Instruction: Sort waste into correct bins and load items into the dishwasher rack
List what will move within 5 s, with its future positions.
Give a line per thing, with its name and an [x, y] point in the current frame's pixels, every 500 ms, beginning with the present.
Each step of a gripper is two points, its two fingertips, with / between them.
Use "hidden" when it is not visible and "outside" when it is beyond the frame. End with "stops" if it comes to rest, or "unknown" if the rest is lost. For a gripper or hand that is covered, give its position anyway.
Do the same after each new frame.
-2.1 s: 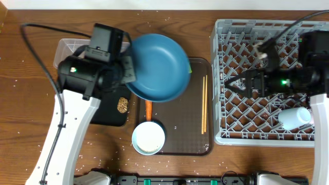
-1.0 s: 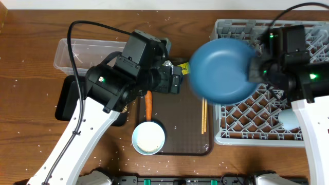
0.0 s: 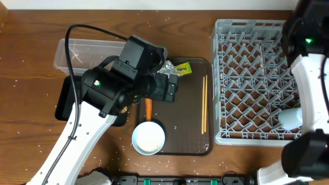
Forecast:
large blue plate: hidden [318, 46] [295, 50] [293, 52] [291, 53] stops
orange carrot: [149, 107] [149, 107] [149, 107] [149, 107] [149, 107] [149, 107] [149, 107] [149, 107] [149, 107] [146, 106] [129, 104]
robot's left gripper: [148, 80]/[176, 86] [148, 80]/[176, 87] [147, 80]/[176, 87] [147, 80]/[176, 87] [130, 85]/[162, 94] [109, 100]/[140, 106] [120, 100]/[145, 102] [138, 97]/[155, 98] [144, 99]/[155, 100] [145, 103]/[150, 103] [121, 90]/[127, 89]
robot's right gripper: outside outside [298, 31]/[319, 16] [286, 31]/[306, 14] [249, 55]/[267, 36] [206, 73]/[225, 66] [191, 89]/[208, 86] [192, 90]/[211, 88] stops

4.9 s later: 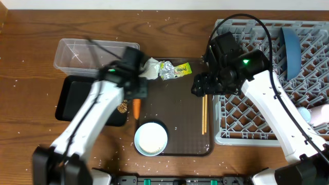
orange carrot: [137, 103] [98, 107] [98, 114] stops
small light blue bowl: [151, 139] [151, 139] [151, 139] [151, 139] [151, 139] [151, 139] [151, 139] [149, 140] [155, 131] [126, 103] [108, 89]
white rice: [151, 140] [151, 140] [151, 140] [151, 140] [151, 140] [151, 140] [151, 140] [150, 141] [155, 132] [125, 105] [106, 99]
robot's left gripper: [132, 91]/[138, 91] [88, 105]/[91, 100] [91, 109]/[100, 95] [118, 118]/[134, 114] [142, 120]/[157, 125] [153, 136]/[165, 142] [157, 145]/[165, 149] [162, 149]/[163, 149] [172, 136]/[172, 136] [147, 96]/[147, 96] [114, 83]/[115, 82]
robot's right gripper: [193, 91]/[212, 89] [193, 91]/[212, 89] [193, 91]/[212, 89] [198, 86]/[220, 87] [235, 73]/[261, 81] [237, 73]/[264, 81] [237, 73]/[264, 81] [237, 73]/[265, 81] [237, 74]/[265, 82] stops

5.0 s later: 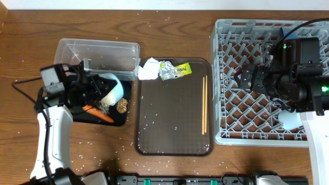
small light blue bowl: [108, 89] [106, 87] [105, 88] [105, 92] [107, 95] [107, 95] [109, 95] [110, 95] [120, 98] [152, 110] [157, 113]
robot's left gripper: [114, 83]/[115, 82] [102, 83]/[102, 83] [105, 87]/[105, 87] [104, 88]/[104, 88] [105, 90]/[105, 90] [106, 91]/[106, 91] [106, 91]/[106, 91] [106, 91]/[106, 91] [116, 92]/[116, 91] [158, 110]/[159, 110] [169, 119]/[169, 119]

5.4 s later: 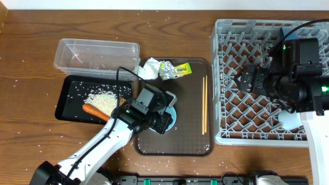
small light blue bowl: [160, 116] [160, 117] [167, 106] [185, 78] [203, 49] [220, 44] [236, 68] [242, 74] [239, 72] [232, 71] [231, 71]
robot's left gripper: [166, 118]/[171, 121] [168, 127]/[177, 134] [159, 129]/[168, 136] [163, 130]/[163, 131] [201, 72]/[201, 72] [235, 39]/[235, 39] [242, 62]/[243, 62] [255, 72]/[255, 71] [239, 63]/[243, 59] [219, 58]/[225, 48] [201, 46]/[206, 39]
robot's right gripper: [236, 79]/[265, 86] [236, 79]/[265, 86] [236, 78]/[265, 85] [237, 78]/[265, 85] [261, 78]/[289, 91] [288, 84]/[314, 104] [287, 86]/[314, 106] [287, 87]/[313, 107] [286, 88]/[313, 108] stops

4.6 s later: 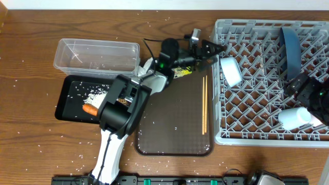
yellow and silver foil wrapper: [175, 70] [175, 70] [175, 70] [175, 70] [175, 70] [179, 75] [148, 45] [119, 61] stops
robot's left gripper: [216, 55]/[222, 45] [198, 44]/[203, 37] [166, 55]/[183, 47] [142, 58]/[165, 61] [155, 62]/[173, 67] [164, 70]/[165, 70] [123, 45]/[124, 45] [102, 49]/[117, 51] [149, 61]/[162, 68] [151, 68]/[164, 75] [157, 77]/[158, 77]
robot's right gripper: [286, 88]/[313, 108] [282, 88]/[310, 106] [259, 84]/[285, 95] [221, 83]/[247, 84] [221, 86]/[248, 89] [221, 88]/[248, 90] [221, 89]/[248, 91] [221, 89]/[248, 91] [221, 90]/[248, 92] stops

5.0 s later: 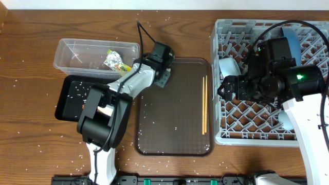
wooden chopstick: [203, 105] [203, 105] [203, 105] [203, 105] [203, 105] [203, 105] [203, 105] [200, 106] [193, 108] [225, 85] [262, 85]
robot's left gripper: [157, 77]/[158, 77] [138, 49]/[138, 49] [107, 50]/[126, 55] [96, 67]/[120, 68] [90, 84]/[121, 84] stops
robot's right gripper: [220, 91]/[247, 93] [220, 93]/[247, 95] [217, 91]/[244, 92] [178, 99]/[200, 93] [186, 104]/[204, 103] [185, 106]/[200, 106] [185, 107]/[202, 106] [184, 107]/[197, 107] [190, 109]/[190, 109] [224, 83]/[224, 83] [261, 81]/[261, 81]

